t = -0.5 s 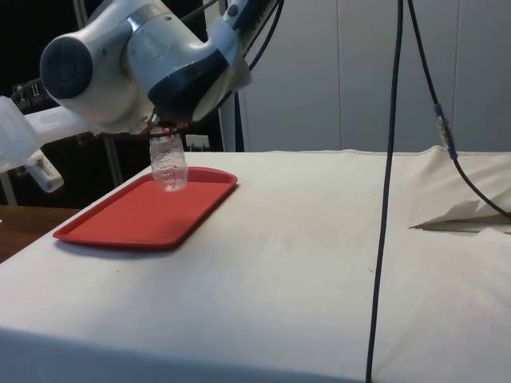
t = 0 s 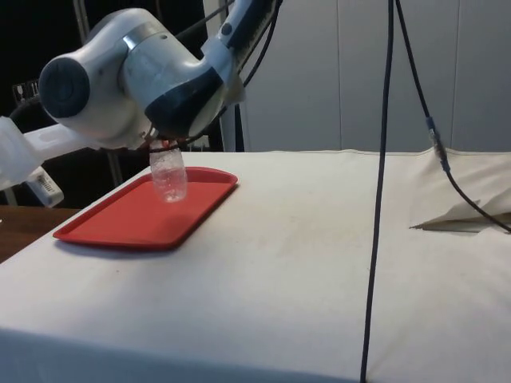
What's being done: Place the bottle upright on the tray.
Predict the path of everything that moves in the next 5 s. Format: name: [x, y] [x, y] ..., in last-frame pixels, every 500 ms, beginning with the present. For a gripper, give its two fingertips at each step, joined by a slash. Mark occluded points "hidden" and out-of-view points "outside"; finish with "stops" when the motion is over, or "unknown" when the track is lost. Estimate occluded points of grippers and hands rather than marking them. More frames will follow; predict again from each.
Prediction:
clear plastic bottle: [165, 148] [166, 156] [167, 164] stops
robot gripper: [147, 139]/[183, 137] [147, 148]/[183, 146] [148, 157]/[184, 154] [148, 160]/[184, 157] [148, 160]/[184, 157] [145, 161]/[187, 157] [140, 161]/[192, 157] [139, 163]/[191, 159] [138, 165]/[190, 161] [135, 169]/[189, 164] [130, 170]/[184, 166]

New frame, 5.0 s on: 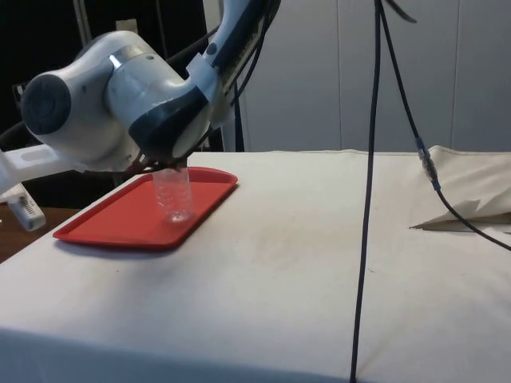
robot gripper: [130, 170]/[184, 166] [123, 164]/[178, 160] [116, 158]/[172, 155] [112, 139]/[168, 137] [117, 116]/[174, 116] [126, 105]/[182, 108] [132, 109]/[188, 114] [140, 115]/[196, 123] [154, 118]/[210, 128] [170, 115]/[225, 125] [186, 113]/[240, 122]

